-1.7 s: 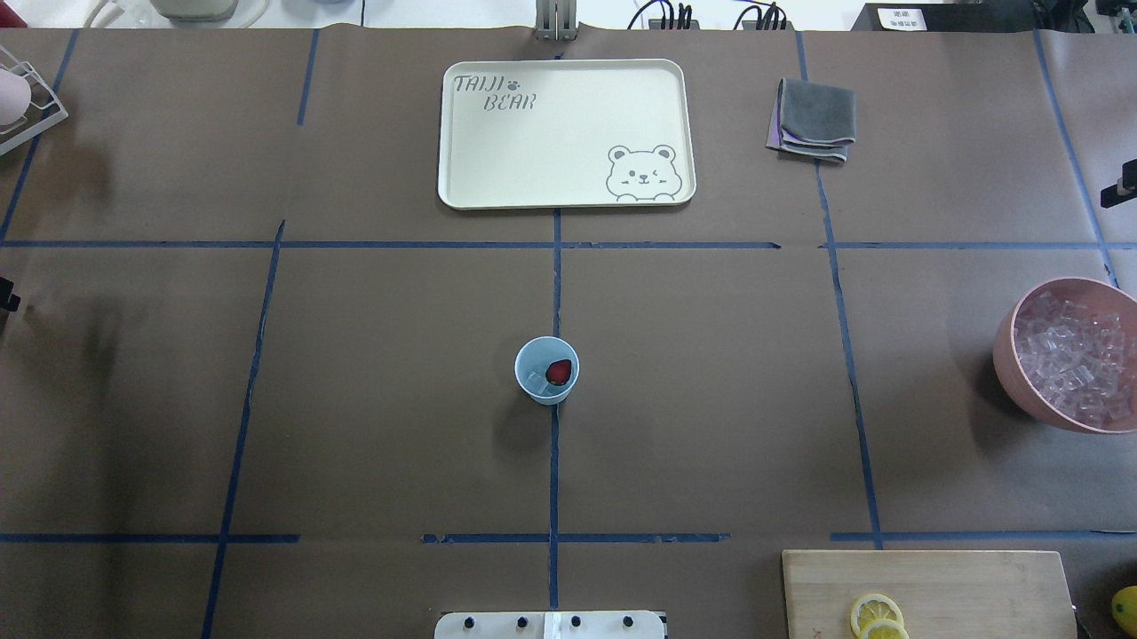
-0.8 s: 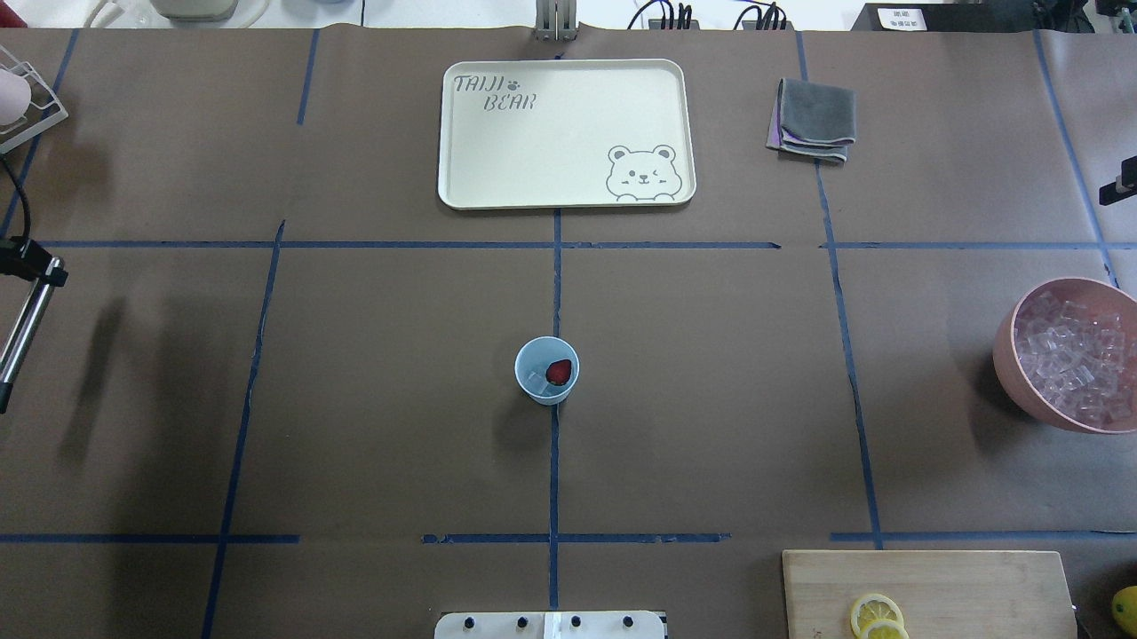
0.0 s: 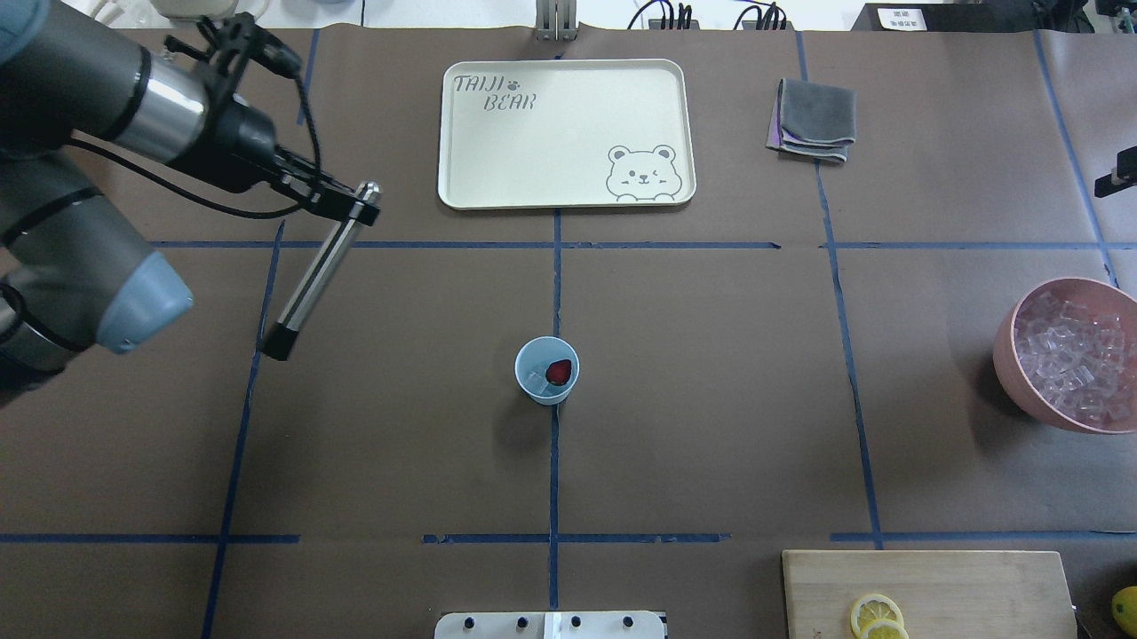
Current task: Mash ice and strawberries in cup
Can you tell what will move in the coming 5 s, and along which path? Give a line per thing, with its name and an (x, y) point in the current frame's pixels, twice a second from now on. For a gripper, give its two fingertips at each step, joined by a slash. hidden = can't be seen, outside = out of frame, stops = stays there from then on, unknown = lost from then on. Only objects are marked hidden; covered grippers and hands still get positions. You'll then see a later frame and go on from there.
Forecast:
steel muddler with black tip: (322, 272) (476, 265) (545, 291) (562, 310) (566, 325) (561, 327) (557, 328) (539, 281) (510, 200) (363, 162) (97, 194)
robot's left gripper: (361, 205)/(373, 215) (519, 204)/(532, 222) (572, 228)/(585, 250) (585, 274)/(596, 298) (583, 277)/(594, 300) (579, 282)/(591, 304) (577, 285)/(588, 307) (583, 270)/(595, 292) (540, 142)/(557, 163) (391, 88)/(410, 102) (128, 118)/(148, 126)

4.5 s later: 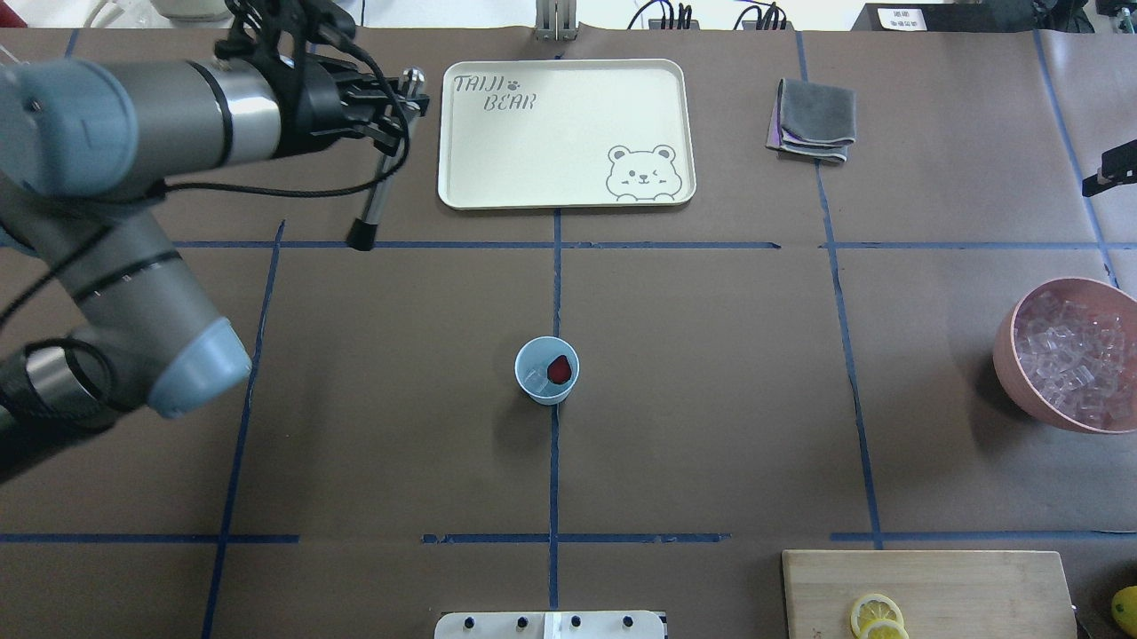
steel muddler with black tip: (386, 160) (120, 192) hidden hidden hidden hidden hidden (0, 312) stops
robot's left gripper: (410, 93)/(429, 108) (148, 106)/(168, 114) (14, 232)/(34, 235) outside outside outside outside/(7, 303) outside/(17, 304) outside/(46, 290) outside outside
robot's right gripper: (1085, 190)/outside (1092, 189)/outside (1092, 196)/outside (1092, 199)/outside (1092, 199)/outside (1093, 199)/outside (1094, 201)/outside (1094, 201)/outside (1095, 195)/outside outside outside

